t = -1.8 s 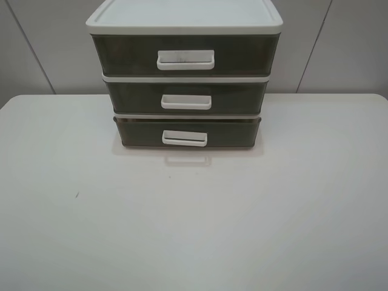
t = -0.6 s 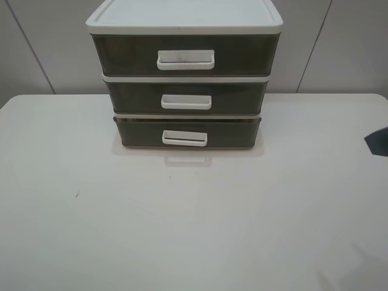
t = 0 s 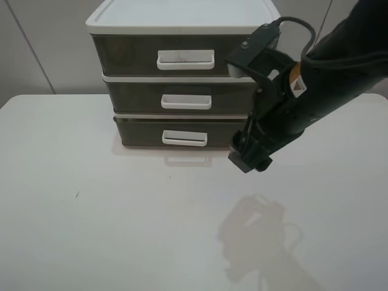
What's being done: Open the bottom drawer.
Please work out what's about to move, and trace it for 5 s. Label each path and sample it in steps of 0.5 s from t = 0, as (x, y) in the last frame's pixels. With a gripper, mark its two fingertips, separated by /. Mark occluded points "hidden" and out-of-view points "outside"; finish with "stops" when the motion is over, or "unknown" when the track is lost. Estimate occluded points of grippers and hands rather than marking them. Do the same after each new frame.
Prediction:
black robot gripper: (239, 156)/(242, 155) (195, 179)/(198, 175) (193, 200)/(195, 189) (185, 191)/(189, 173) (176, 182)/(183, 157) (179, 174)/(185, 146) (187, 168)/(190, 138) (187, 164)/(191, 135) (187, 162)/(190, 137) (188, 148)/(189, 138) (188, 146)/(189, 140)

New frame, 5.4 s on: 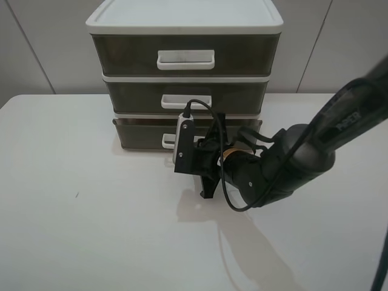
translucent brown drawer with white handle: (187, 132) (187, 138) (187, 142) (187, 147) (187, 151) stops
black robot gripper: (188, 146)/(189, 141) (189, 156)/(190, 151) (189, 166)/(190, 161) (188, 176)/(189, 170) (186, 184)/(188, 179) (188, 188)/(189, 183) (188, 194)/(190, 180) (189, 203)/(193, 170) (215, 190)/(220, 150) (265, 156)/(269, 124) (314, 122)/(318, 98)

